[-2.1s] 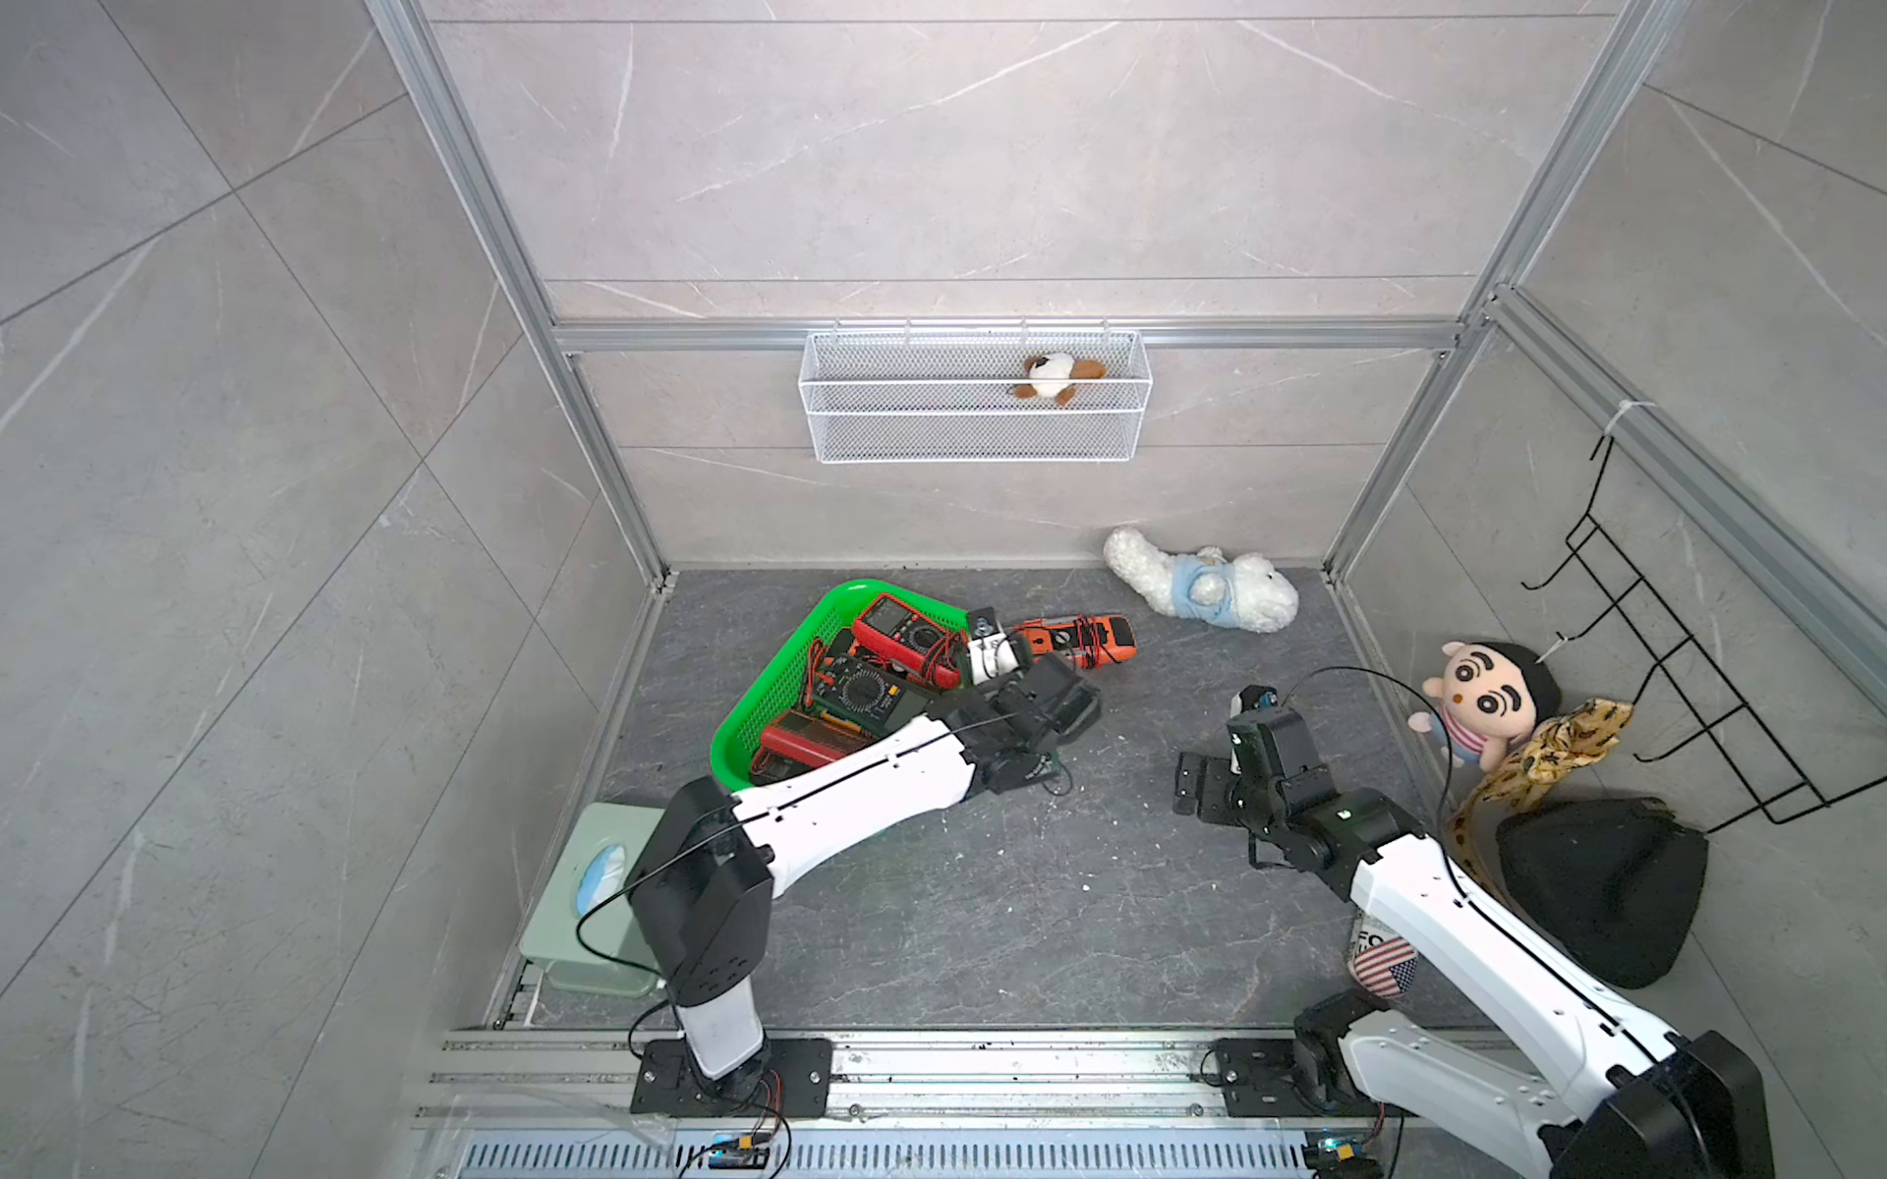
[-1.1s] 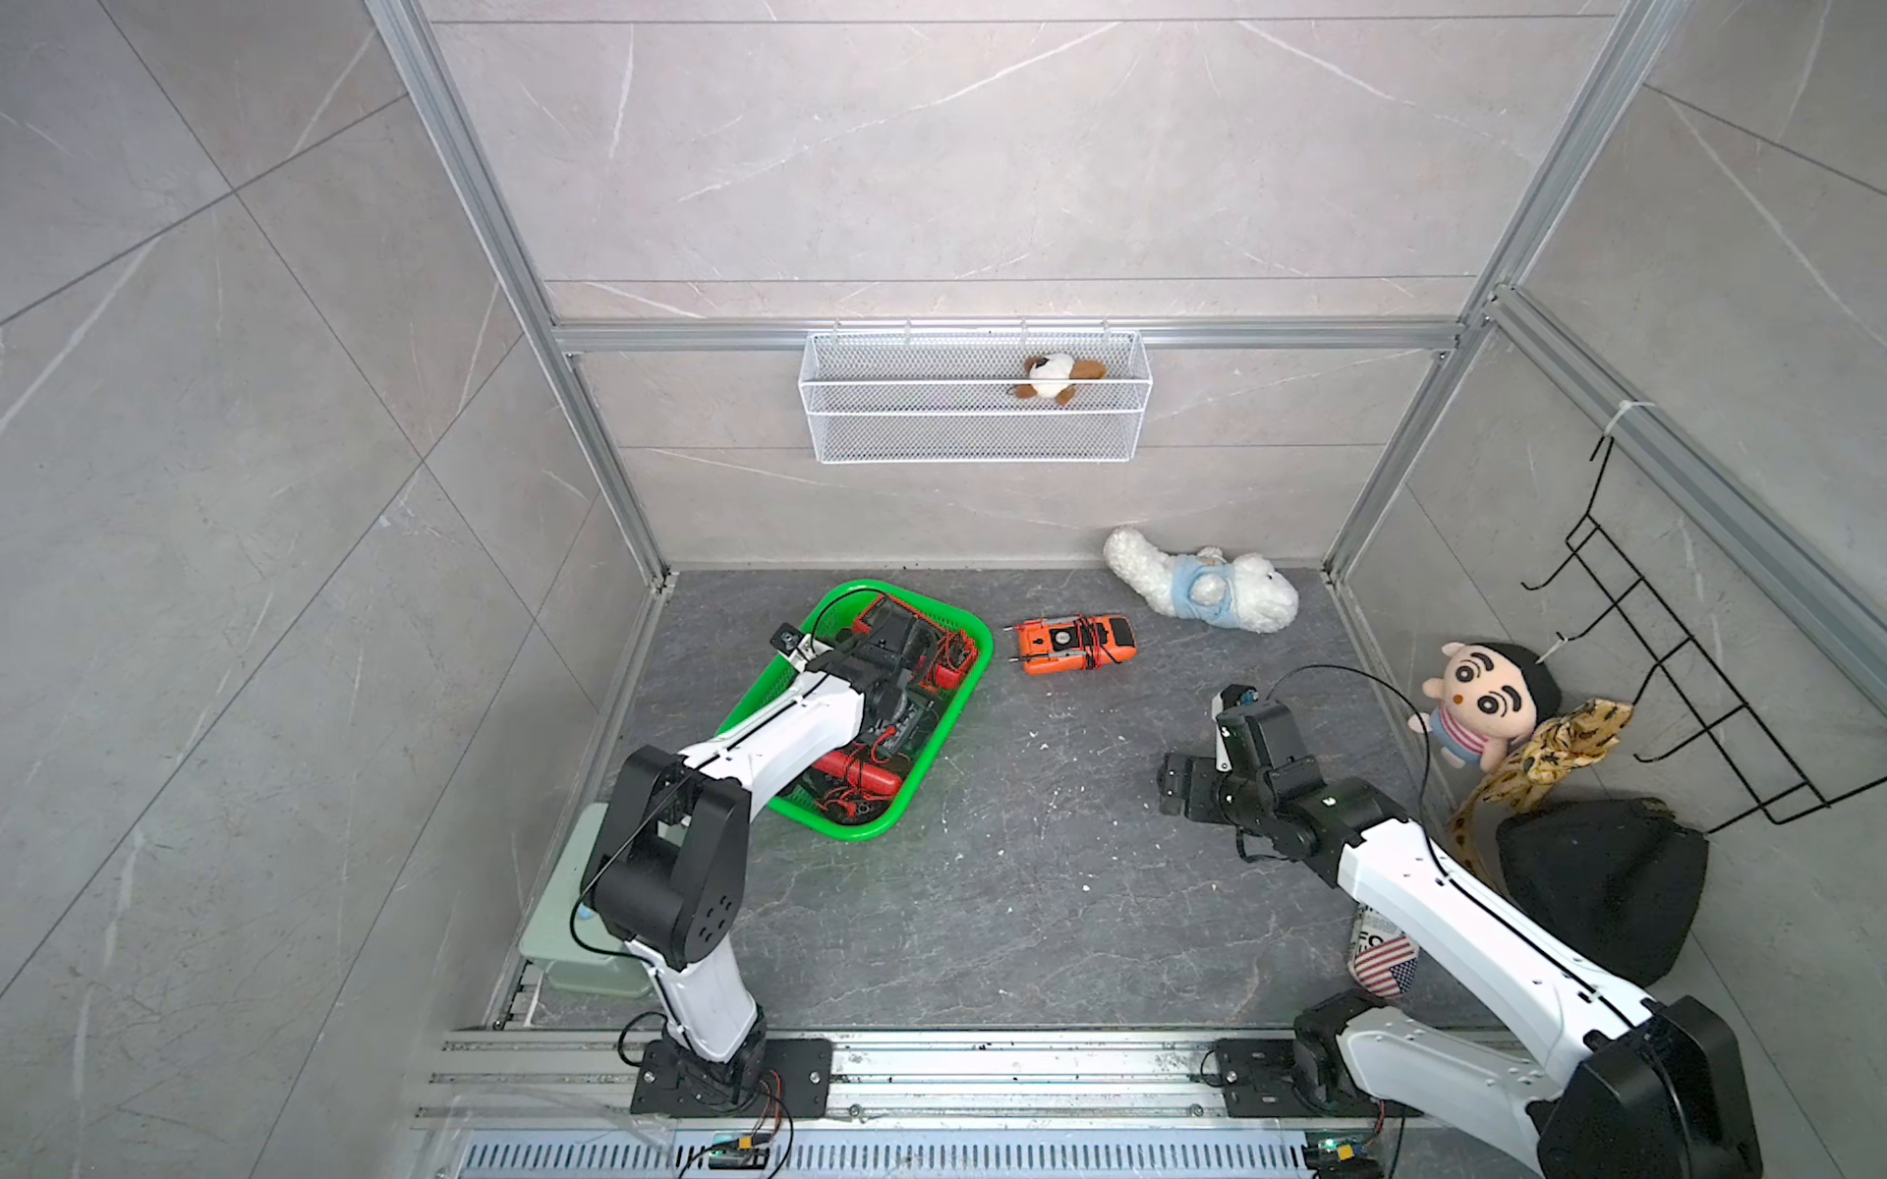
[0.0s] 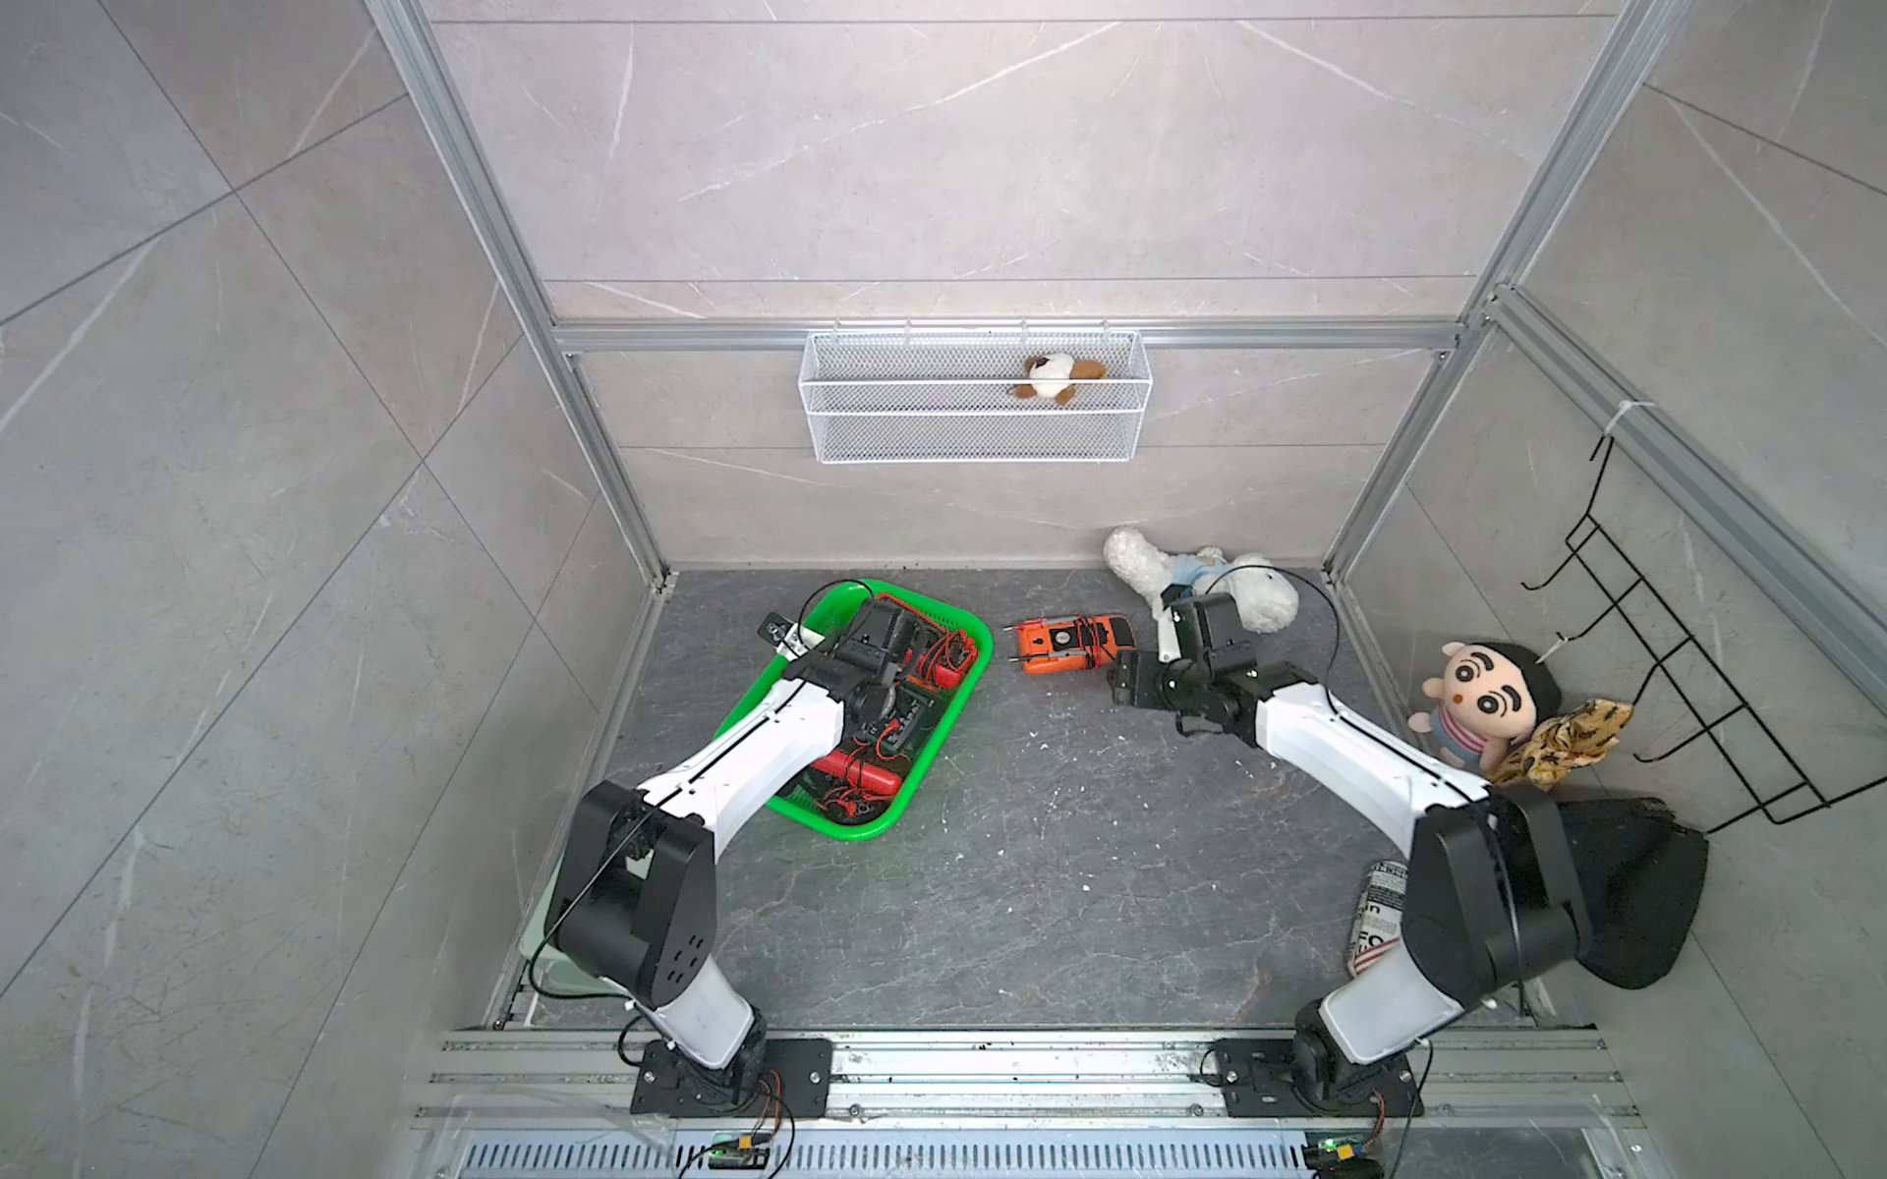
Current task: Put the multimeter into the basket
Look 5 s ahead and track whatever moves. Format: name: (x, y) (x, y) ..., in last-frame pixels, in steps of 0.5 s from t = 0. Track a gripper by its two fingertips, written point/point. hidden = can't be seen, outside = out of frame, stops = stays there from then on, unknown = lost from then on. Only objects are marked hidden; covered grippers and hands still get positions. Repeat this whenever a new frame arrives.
orange multimeter: (1076, 643) (1076, 643) (1076, 643) (1071, 666) (1066, 690) (1061, 713) (1061, 713) (1064, 722) (1064, 722) (1063, 721) (1036, 689)
robot's left gripper: (818, 699)/(861, 639) (793, 694)/(843, 635) (800, 683)/(857, 634) (805, 681)/(864, 635) (811, 687)/(871, 642) (806, 694)/(866, 650) (802, 694)/(862, 648) (795, 698)/(856, 652) (794, 698)/(855, 652) (763, 707)/(826, 658) (721, 744)/(782, 688)
robot's right gripper: (1109, 674)/(1164, 678) (1087, 607)/(1118, 608) (1072, 592)/(1098, 591) (1090, 643)/(1115, 643) (1085, 724)/(1124, 723) (1048, 686)/(1113, 689) (1047, 669)/(1102, 667) (1043, 712)/(1095, 710) (1041, 732)/(1094, 719) (1048, 742)/(1085, 725) (1024, 711)/(1069, 685)

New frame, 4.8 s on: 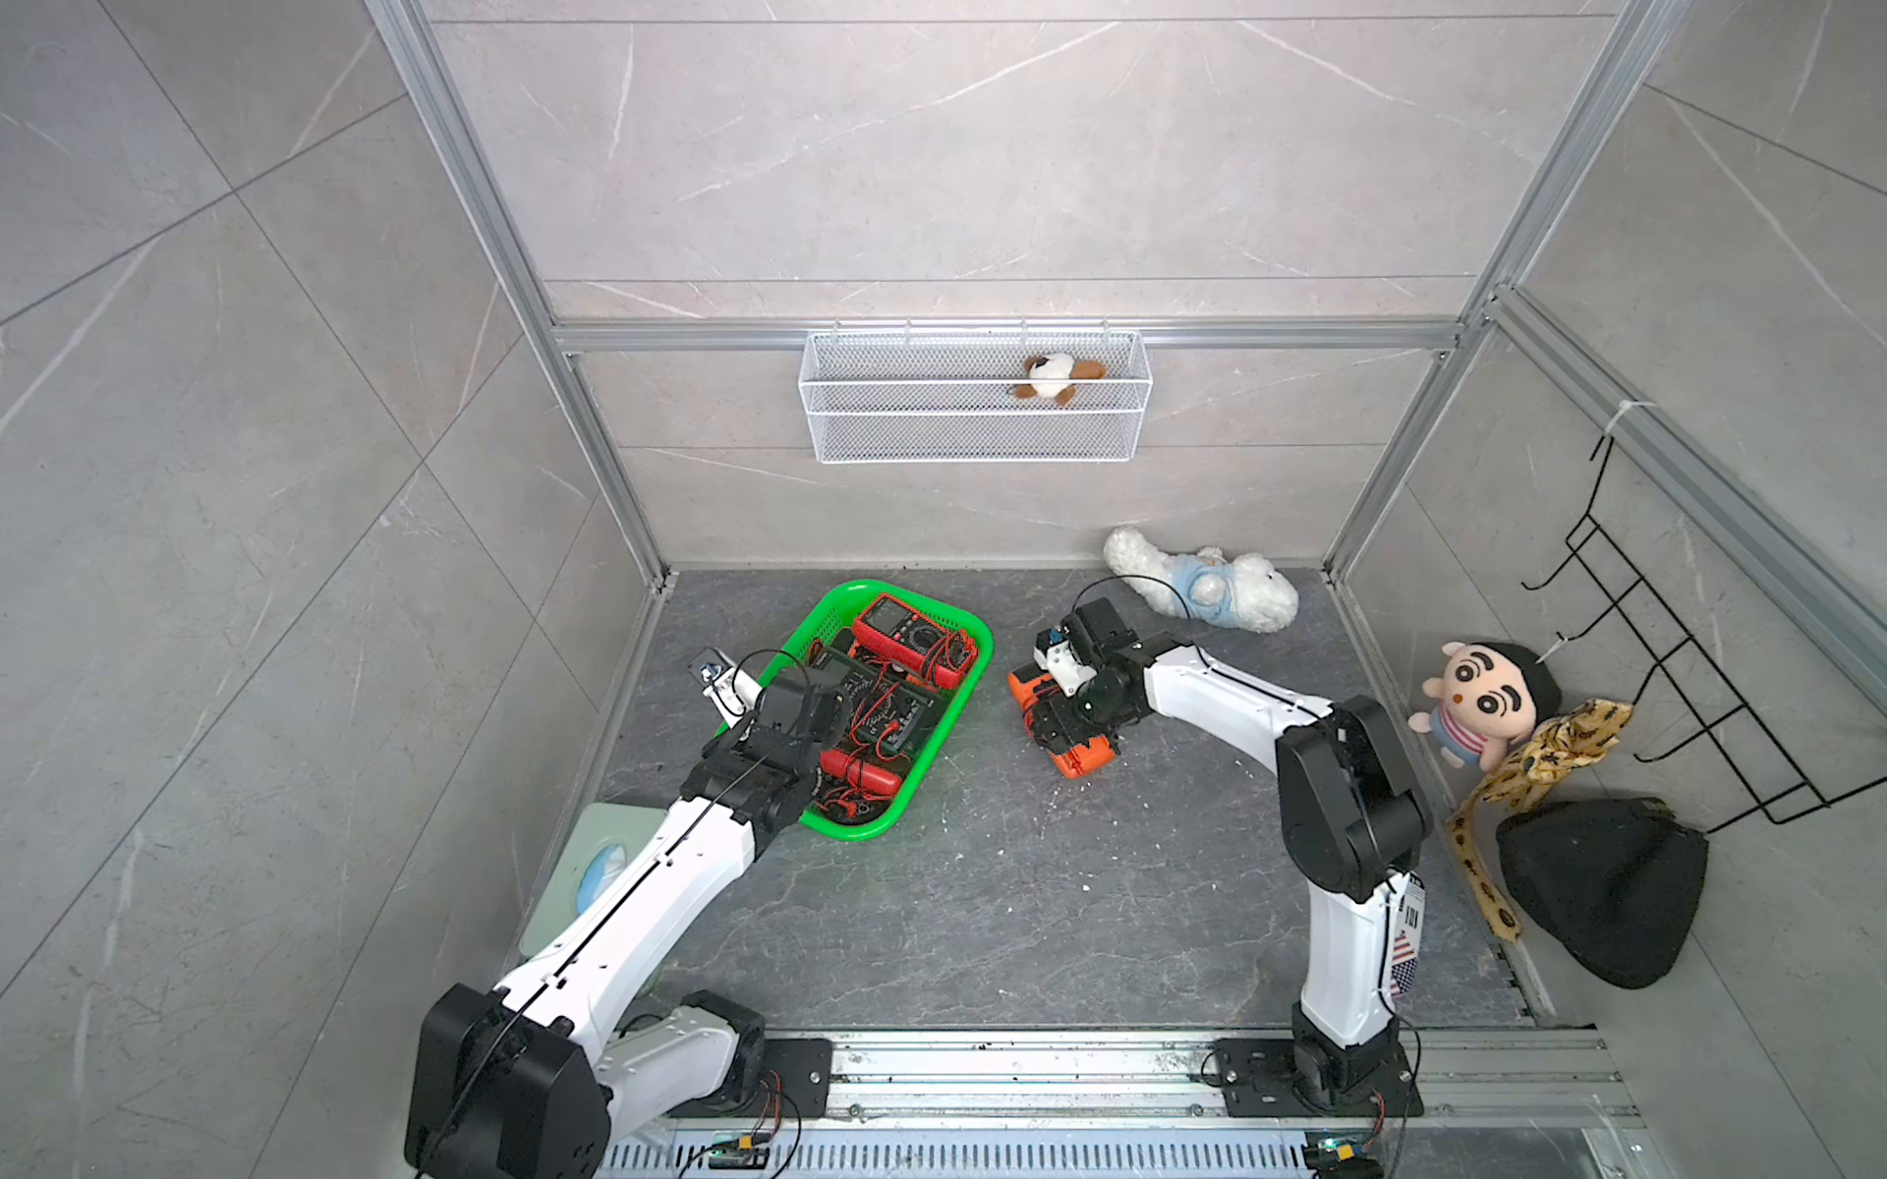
orange multimeter: (1061, 719) (984, 628) (915, 601) (895, 634) stops
robot's left gripper: (734, 732)/(796, 679) (712, 755)/(770, 696) (707, 763)/(763, 702) (703, 764)/(759, 702) (702, 764)/(759, 703) (701, 764)/(760, 703) (697, 760)/(758, 701) (696, 764)/(759, 707) (695, 765)/(761, 713) (700, 762)/(778, 732) (682, 766)/(759, 735)
robot's right gripper: (1041, 737)/(1085, 714) (973, 645)/(1015, 613) (905, 629)/(940, 589) (888, 666)/(917, 622) (892, 680)/(927, 626) (902, 654)/(945, 600) (949, 633)/(1006, 582) (1005, 635)/(1072, 585) (1118, 722)/(1199, 690) (1193, 760)/(1276, 756) (1227, 761)/(1307, 769)

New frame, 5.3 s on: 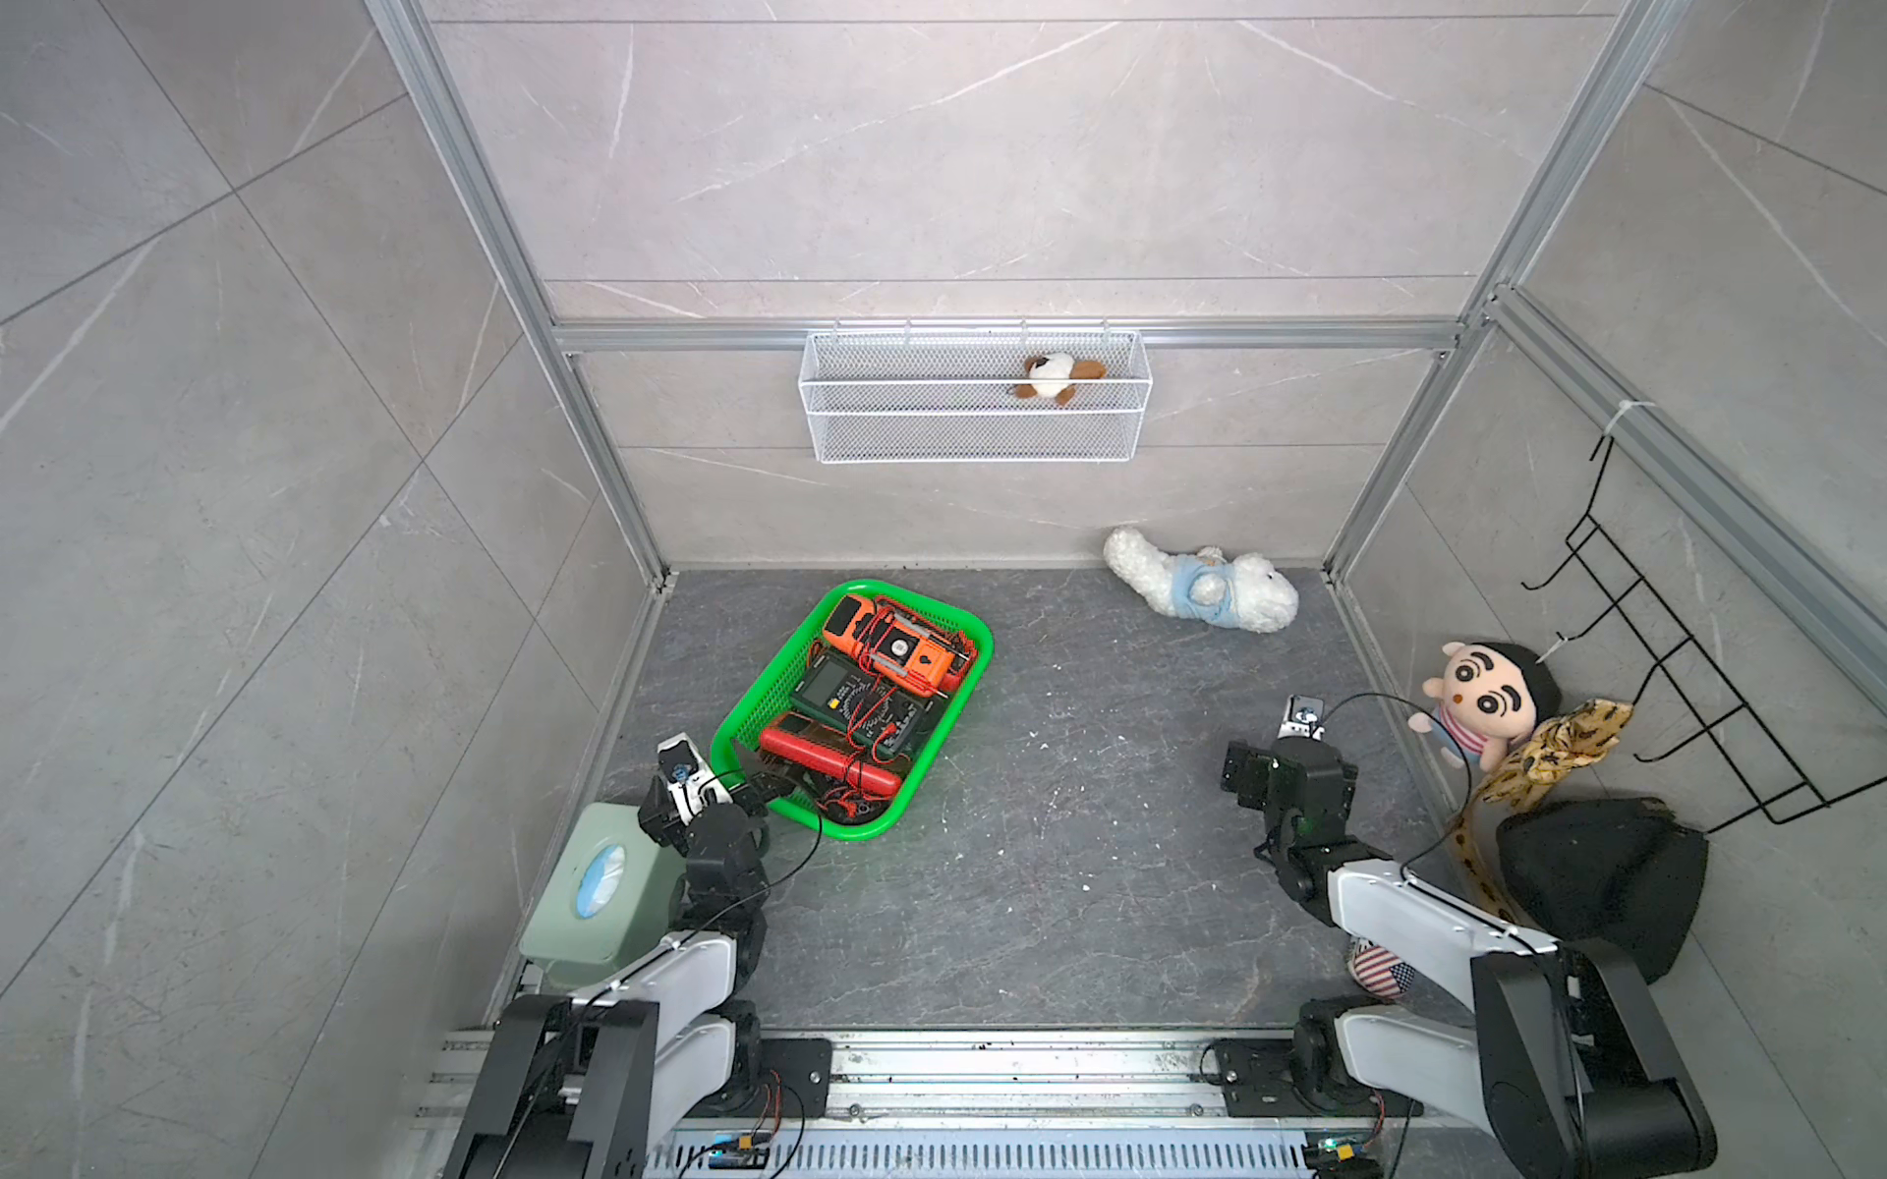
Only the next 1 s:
robot's right gripper: (1243, 743)/(1321, 758) (1240, 721)/(1315, 735) (1207, 725)/(1276, 726)

